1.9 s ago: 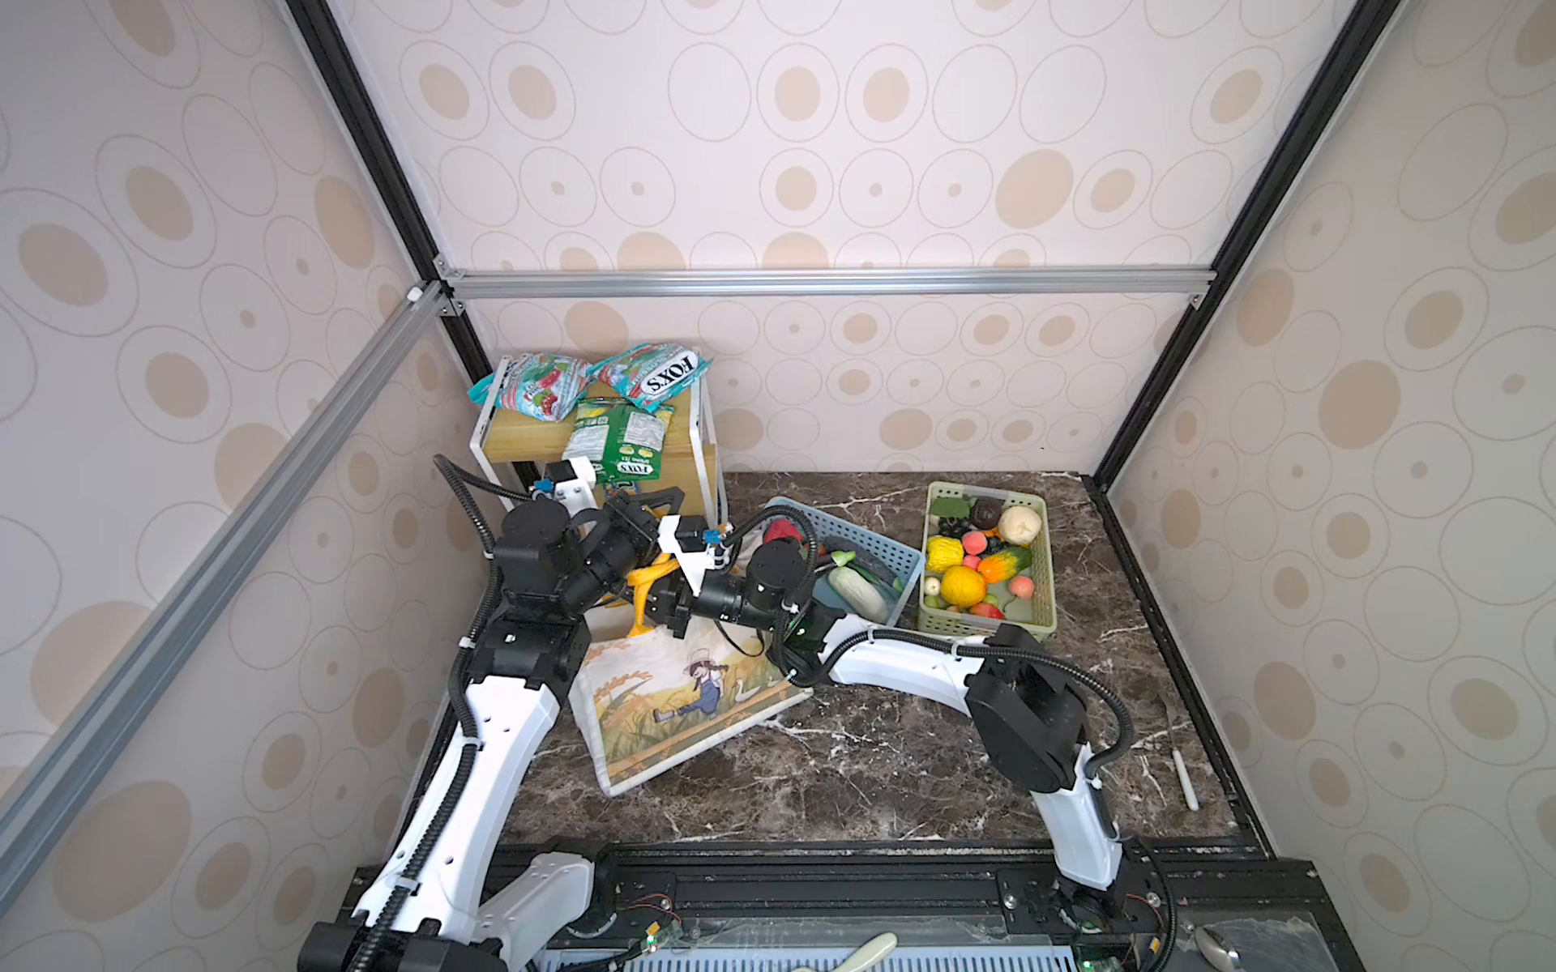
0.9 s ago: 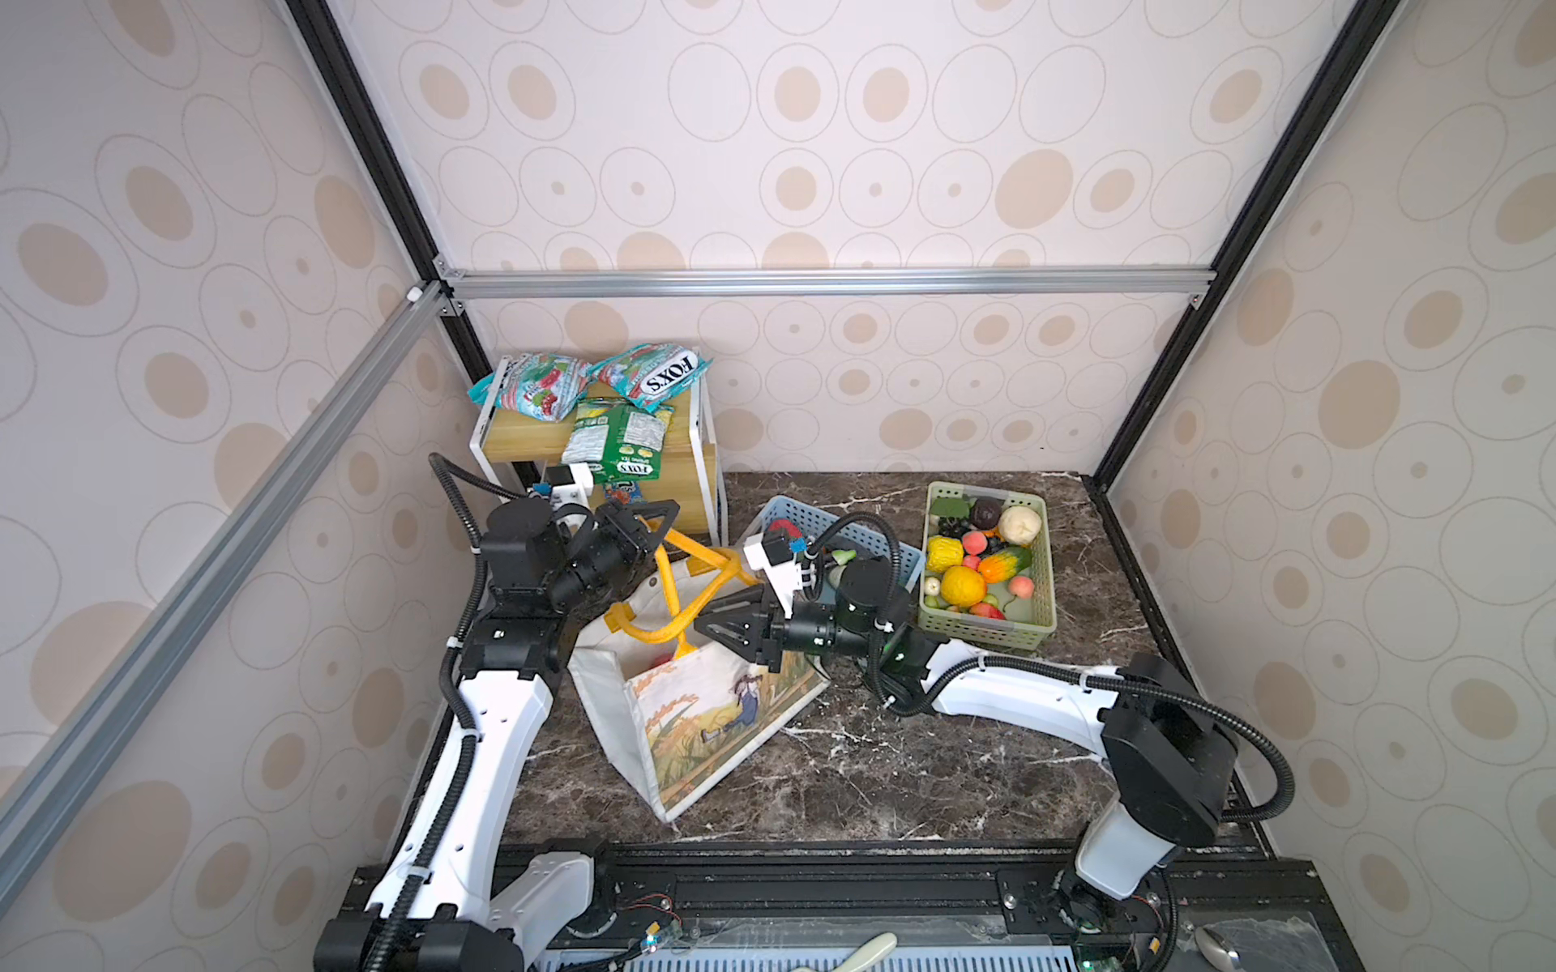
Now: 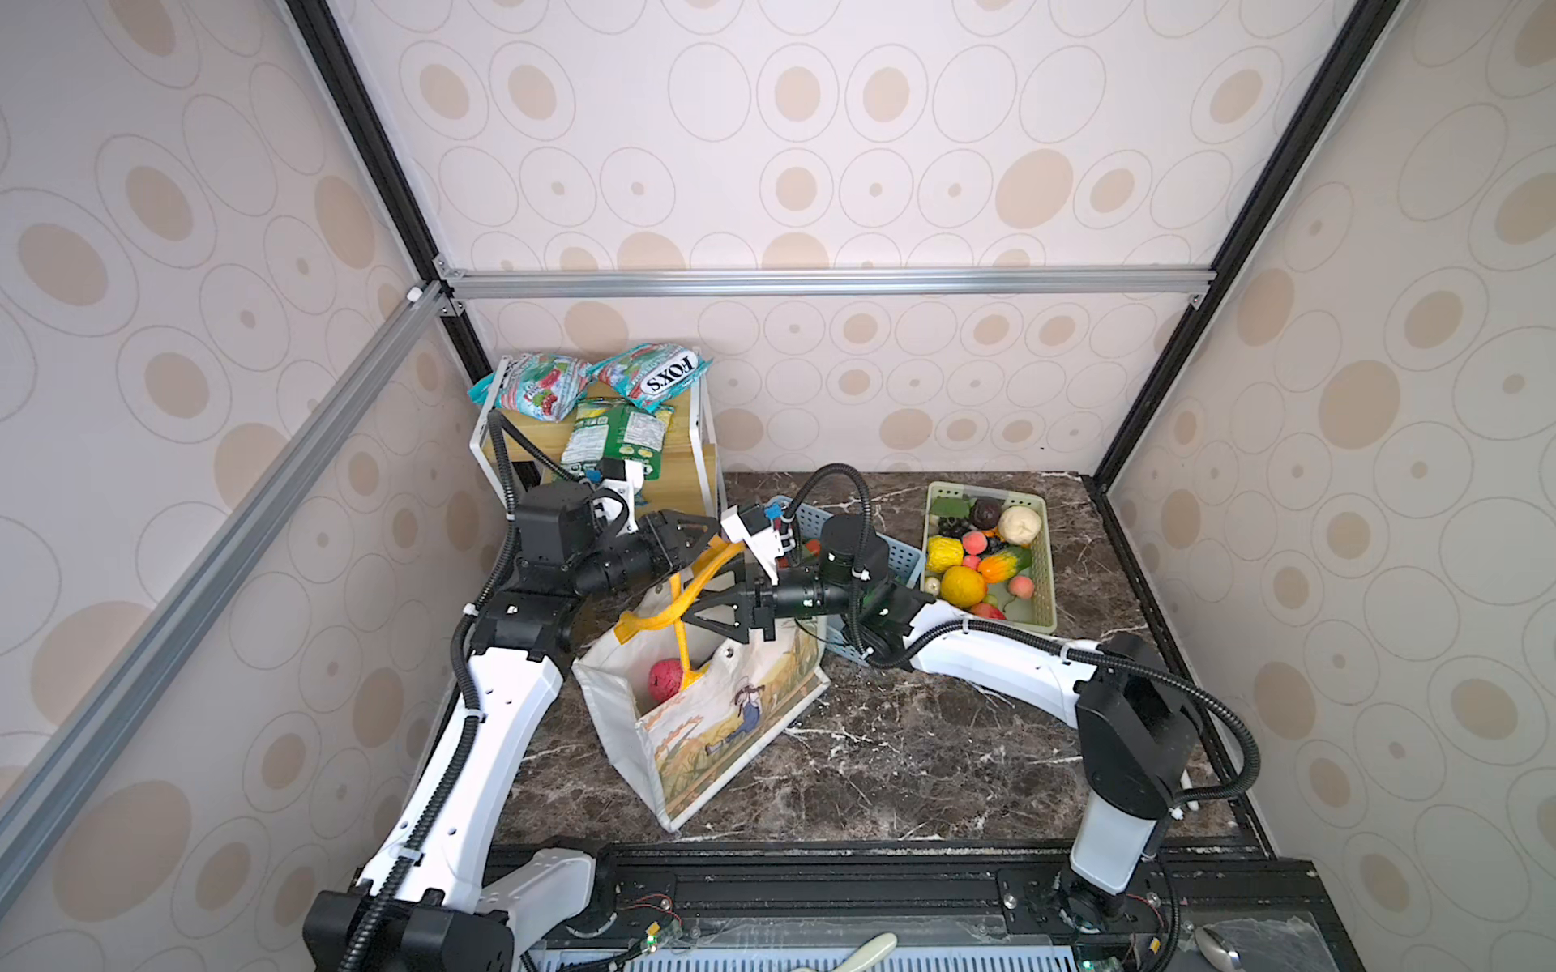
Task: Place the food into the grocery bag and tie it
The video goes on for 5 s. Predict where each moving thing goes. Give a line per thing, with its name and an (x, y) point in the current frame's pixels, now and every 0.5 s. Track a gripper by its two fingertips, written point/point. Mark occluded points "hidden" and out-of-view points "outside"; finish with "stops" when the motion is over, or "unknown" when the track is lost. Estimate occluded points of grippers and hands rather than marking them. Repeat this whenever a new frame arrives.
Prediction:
white grocery bag with yellow handles: (698, 690) (700, 690) (704, 692) (705, 693) (707, 694) (708, 692) (710, 686) (712, 683) (723, 673) (740, 657) (757, 641)
blue vegetable basket: (822, 576) (822, 576) (822, 576) (822, 576) (822, 576) (822, 576) (822, 576) (822, 576) (824, 566) (828, 550) (832, 534)
red round fruit: (666, 680) (666, 683) (670, 687) (671, 690) (671, 690) (671, 690) (674, 690) (676, 689) (688, 680) (708, 668) (729, 656)
yellow mango: hidden (705, 678) (711, 682) (714, 683) (715, 685) (715, 685) (719, 688) (721, 689) (731, 681) (751, 670) (770, 658)
robot's left gripper: (707, 532)/(716, 523) (650, 509)/(686, 491) (638, 557)/(678, 538) (644, 604)/(671, 593) (667, 527)/(696, 522) (730, 561)/(747, 562) (752, 529)/(753, 529) (756, 513)/(757, 513) (756, 508)/(757, 508) (756, 506)/(757, 506) (763, 492)/(763, 492)
robot's right gripper: (682, 613)/(686, 590) (668, 619)/(670, 598) (664, 603)/(669, 587) (700, 620)/(711, 609) (714, 584)/(728, 578) (714, 567)/(732, 567) (803, 583)/(835, 587) (807, 616)/(839, 629) (796, 591)/(827, 609) (797, 616)/(804, 619) (827, 564)/(828, 565)

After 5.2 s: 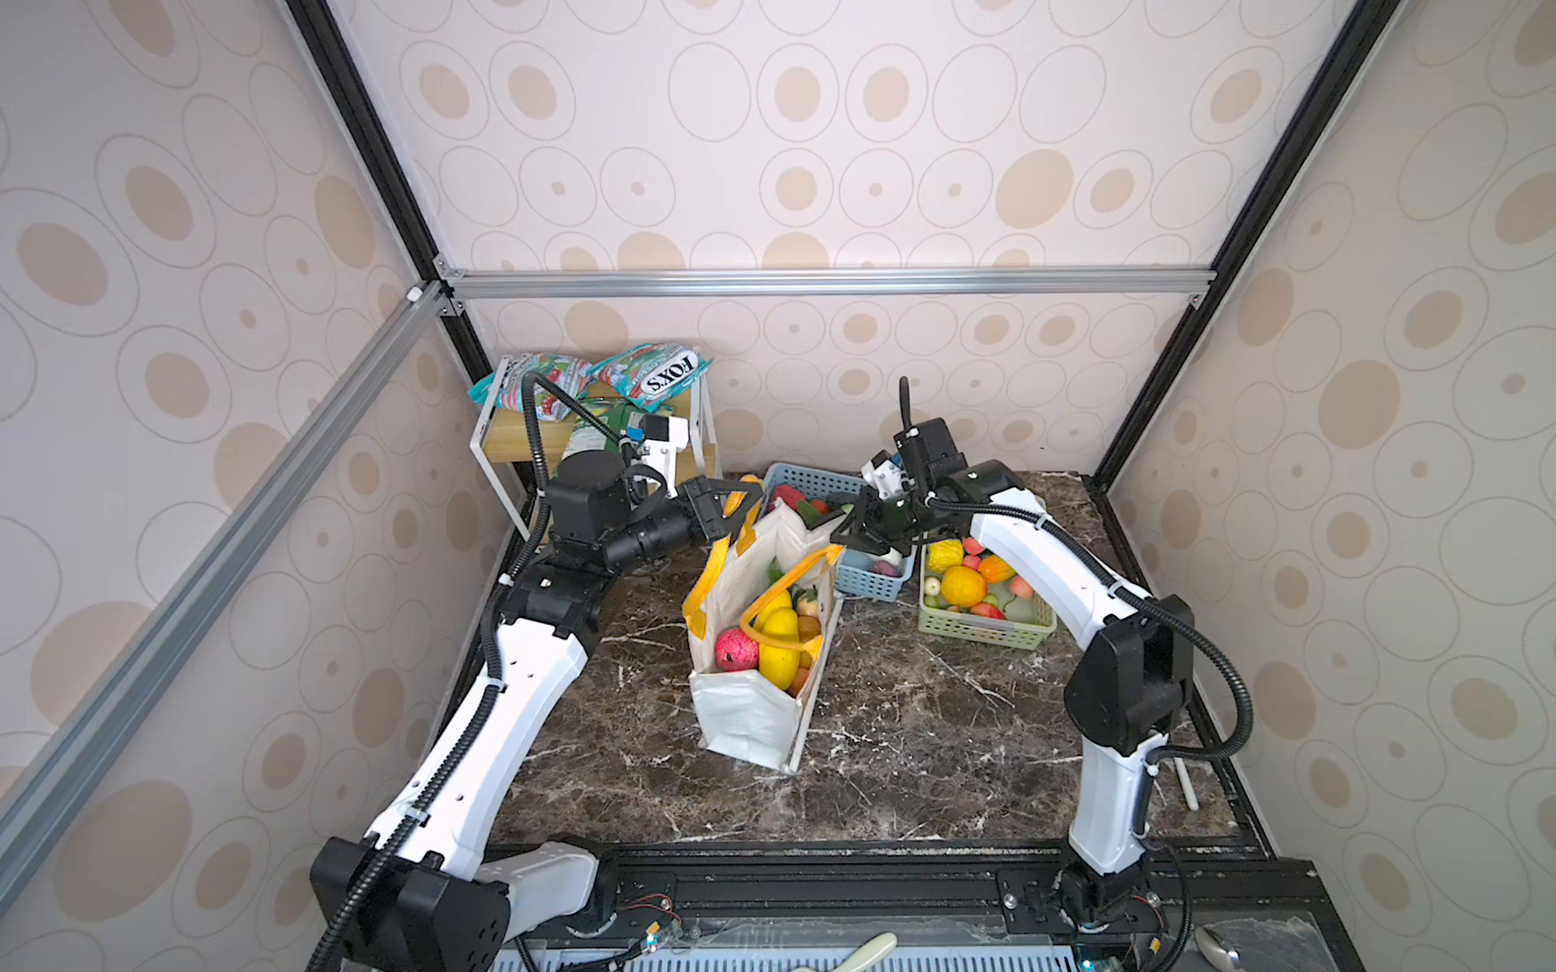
white grocery bag with yellow handles: (763, 634) (762, 638) (761, 642) (763, 642) (767, 642) (791, 658) stops
red round fruit: (737, 651) (734, 650) (732, 649) (736, 652) (743, 658) (766, 674) stops
yellow mango: (778, 654) (777, 654) (776, 654) (781, 650) (788, 642) (811, 658) (808, 673) stops
robot's left gripper: (761, 493)/(762, 492) (749, 499)/(750, 498) (698, 499)/(699, 498) (697, 507)/(698, 506) (694, 509)/(695, 508) (726, 522)/(731, 516) (781, 539)/(800, 523) (774, 508)/(811, 493) (719, 545)/(758, 530) (771, 539)/(773, 538) (783, 536)/(785, 535)
robot's right gripper: (831, 539)/(837, 543) (839, 540)/(868, 542) (768, 626)/(802, 611) (781, 667)/(808, 647) (794, 636)/(800, 632) (794, 616)/(799, 613) (763, 634)/(765, 630) (760, 627)/(762, 623) (764, 626)/(766, 622) (765, 629)/(776, 610) (816, 616)/(826, 585)

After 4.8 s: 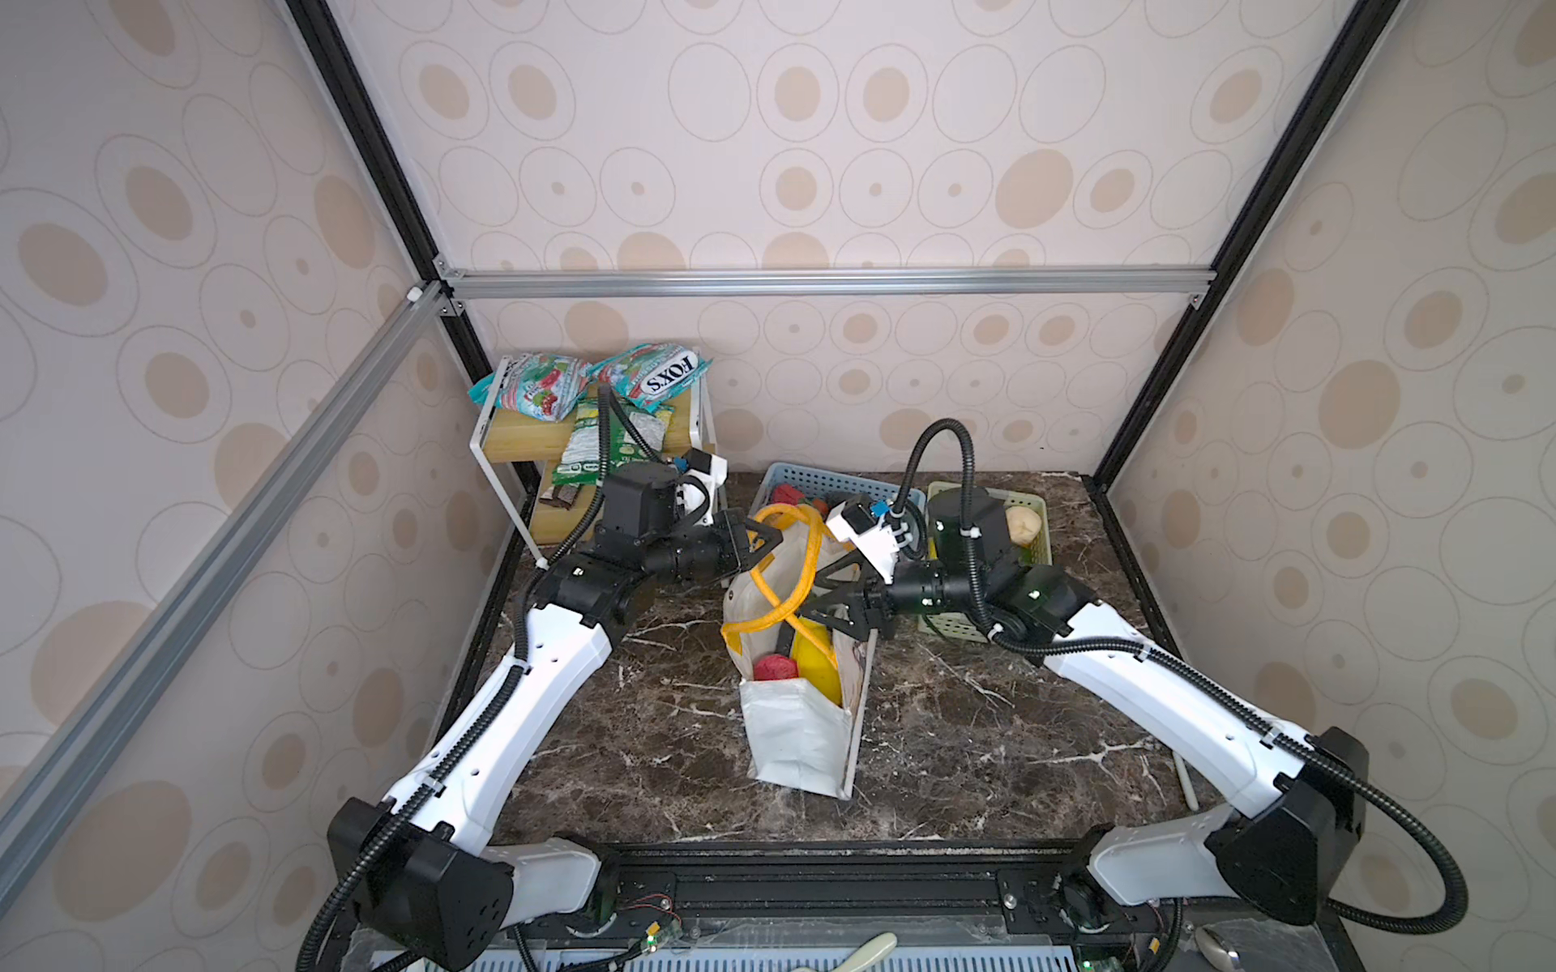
white grocery bag with yellow handles: (800, 661) (800, 661) (797, 666) (785, 678) (774, 677) (764, 659) (754, 642) (783, 646) (785, 646) (800, 632) (790, 640)
red round fruit: (776, 673) (776, 673) (772, 672) (755, 666) (741, 657) (738, 651) (734, 644) hidden hidden hidden hidden
yellow mango: (817, 671) (817, 671) (813, 669) (797, 663) hidden hidden (761, 634) hidden hidden hidden hidden
robot's left gripper: (780, 537)/(782, 536) (786, 533)/(788, 532) (793, 526)/(794, 525) (801, 525)/(802, 524) (793, 515)/(794, 514) (776, 502)/(777, 500) (692, 524)/(693, 523) (672, 603)/(673, 602) (671, 638)/(678, 631) (659, 617)/(685, 593) (646, 583)/(676, 559)
robot's right gripper: (801, 610)/(813, 581) (806, 618)/(817, 587) (771, 619)/(768, 585) (744, 626)/(738, 585) (711, 589)/(723, 554) (707, 570)/(709, 566) (760, 579)/(763, 577) (853, 583)/(856, 583) (867, 605)/(868, 606) (886, 587)/(897, 594) (893, 586)/(911, 591)

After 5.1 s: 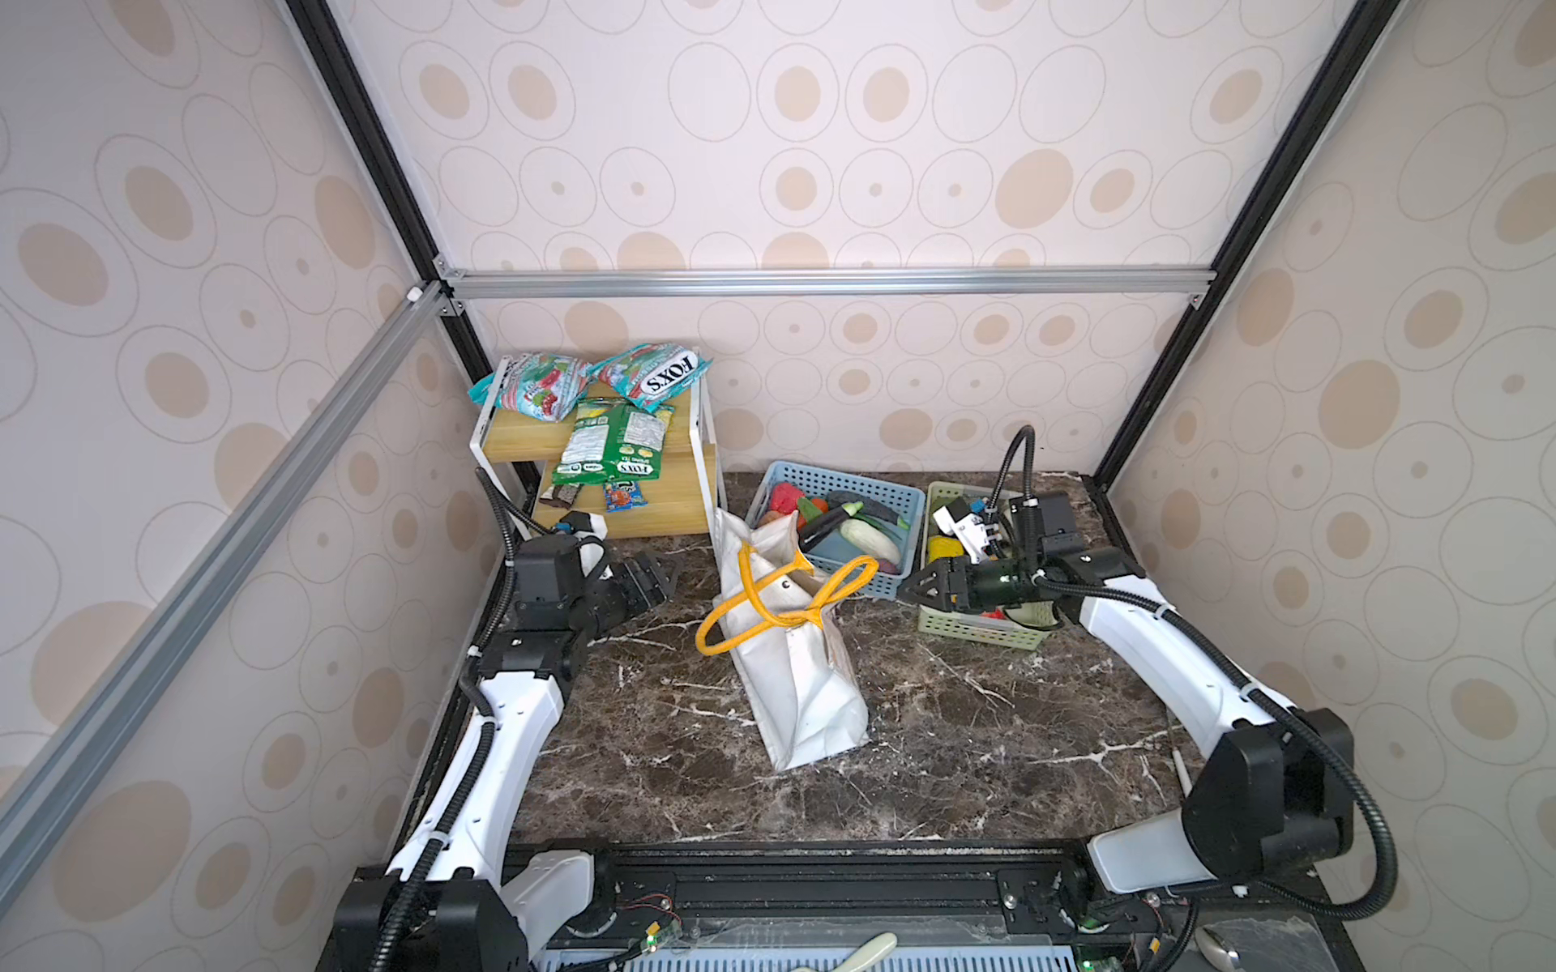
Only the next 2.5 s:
robot's left gripper: (640, 583)/(673, 559) (578, 603)/(635, 581) (576, 641)/(635, 628) (578, 620)/(638, 612) stops
robot's right gripper: (900, 590)/(918, 594) (967, 576)/(1019, 581) (1001, 602)/(1062, 607) (992, 592)/(1051, 595) stops

